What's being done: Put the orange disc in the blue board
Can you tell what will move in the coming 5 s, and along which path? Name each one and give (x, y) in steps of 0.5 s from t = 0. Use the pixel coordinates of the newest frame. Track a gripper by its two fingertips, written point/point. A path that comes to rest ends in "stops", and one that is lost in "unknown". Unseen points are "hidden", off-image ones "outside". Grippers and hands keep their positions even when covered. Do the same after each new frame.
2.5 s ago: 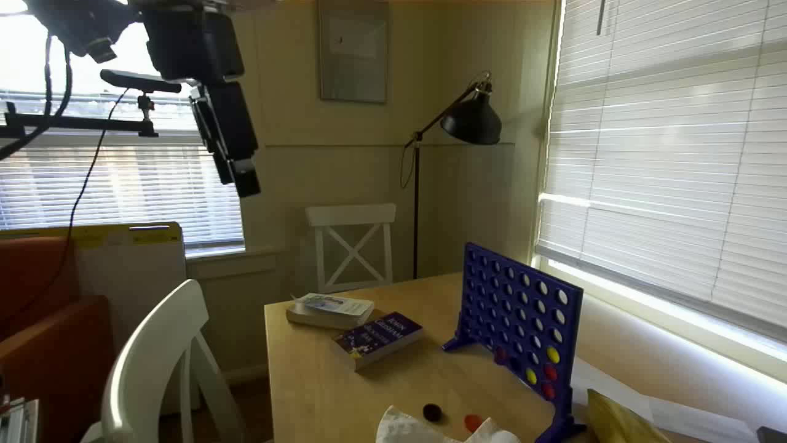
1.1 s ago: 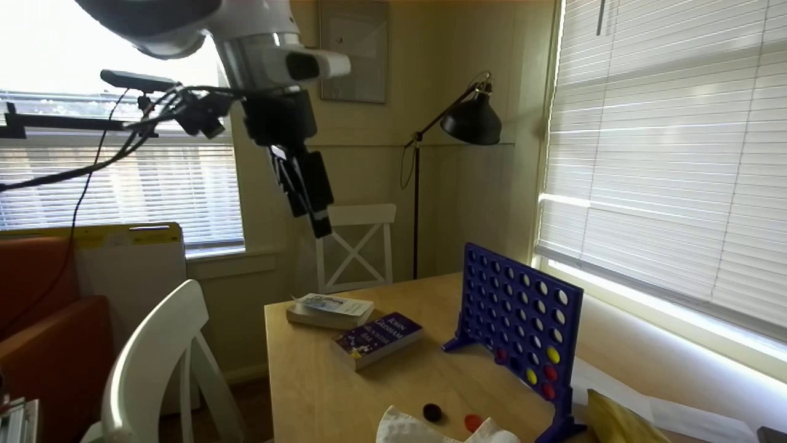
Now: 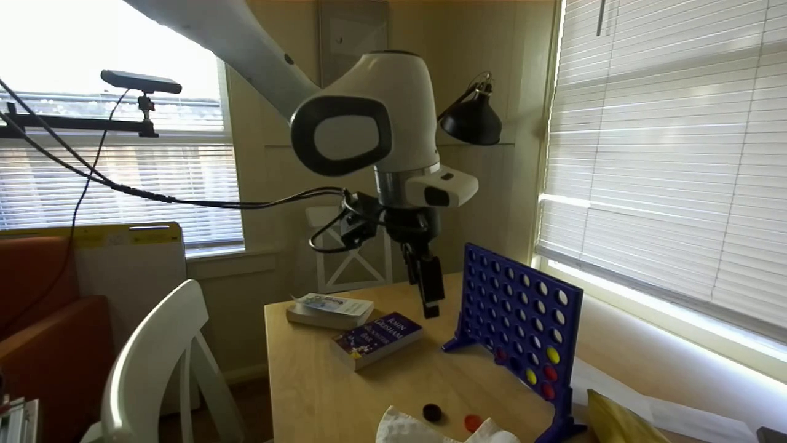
gripper: (432, 315)/(417, 285) (467, 361)/(451, 325) (475, 375)/(457, 337) (452, 390)/(437, 351) (454, 420)/(440, 378) (458, 435)/(445, 391) (459, 437)/(446, 393) (466, 430)/(452, 387) (475, 435)/(460, 391) (482, 434)/(466, 391) (484, 434)/(470, 394)

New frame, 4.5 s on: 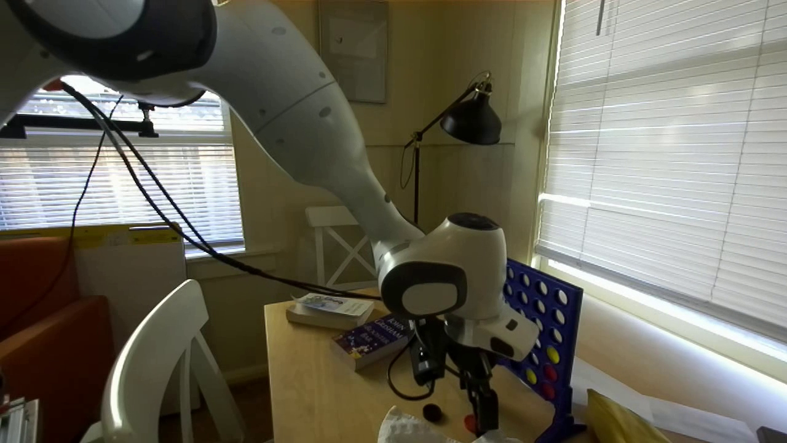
orange disc: (473, 423) (473, 423) (473, 423) (473, 423) (473, 423) (474, 423) (474, 423) (471, 386) (463, 306) (466, 223) (478, 190)
gripper: (482, 434)/(467, 391) (484, 434)/(470, 394) (485, 434)/(471, 397) (484, 433)/(472, 399) (485, 433)/(473, 400) (483, 436)/(472, 407) (480, 435)/(473, 417) (482, 407)/(473, 391) (461, 318)/(452, 303) (474, 227)/(463, 215) (488, 194)/(477, 182)

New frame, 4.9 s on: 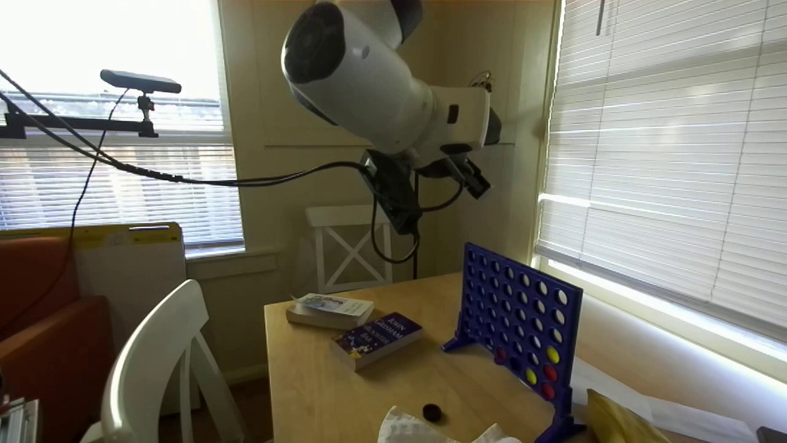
orange disc: (476, 188) (494, 197) (506, 196) (526, 205) (544, 218) (543, 225) (541, 230) (539, 231) (529, 236) (525, 242) (529, 245)
gripper: (487, 194)/(475, 181) (502, 207)/(490, 194) (509, 206)/(496, 193) (540, 208)/(524, 195) (544, 235)/(527, 222) (538, 239)/(521, 227) (548, 240)/(531, 228) (547, 241)/(529, 230) (537, 244)/(520, 233) (534, 250)/(517, 239) (536, 253)/(520, 242)

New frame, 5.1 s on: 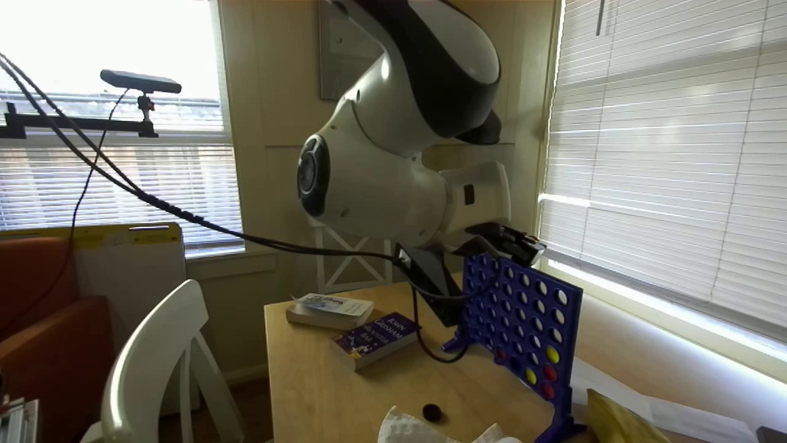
gripper: (538, 253)/(522, 242) (537, 259)/(520, 248) (533, 258)/(517, 248) (532, 258)/(516, 247) (537, 264)/(521, 253) (527, 265)/(512, 253) (538, 257)/(522, 246) (539, 259)/(523, 248) stops

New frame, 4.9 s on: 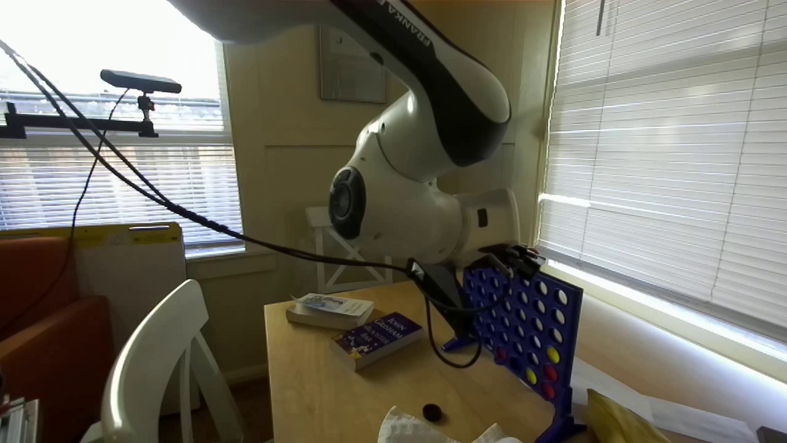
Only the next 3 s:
orange disc: (532, 257) (534, 260) (534, 261) (534, 261) (519, 337) (516, 348) (516, 348)
gripper: (537, 265)/(522, 254) (539, 267)/(523, 256) (539, 267)/(523, 257) (539, 268)/(523, 257) (538, 267)/(503, 244) (552, 233)/(510, 207) (539, 161)/(497, 149)

